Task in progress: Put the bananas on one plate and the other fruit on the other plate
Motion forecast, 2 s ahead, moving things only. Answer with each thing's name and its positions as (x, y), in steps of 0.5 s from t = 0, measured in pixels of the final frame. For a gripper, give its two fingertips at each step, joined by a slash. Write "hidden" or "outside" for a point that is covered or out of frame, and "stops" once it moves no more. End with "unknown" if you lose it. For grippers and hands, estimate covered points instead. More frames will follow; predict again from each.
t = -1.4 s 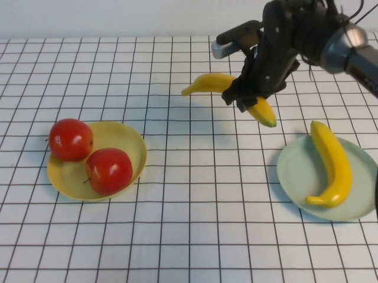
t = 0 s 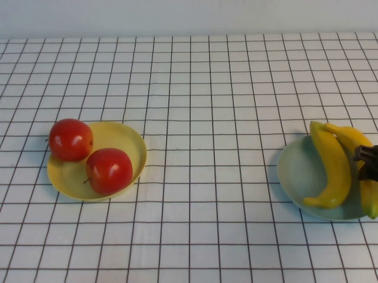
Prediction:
robot's right gripper: (363, 176)/outside (368, 153)/outside outside outside outside

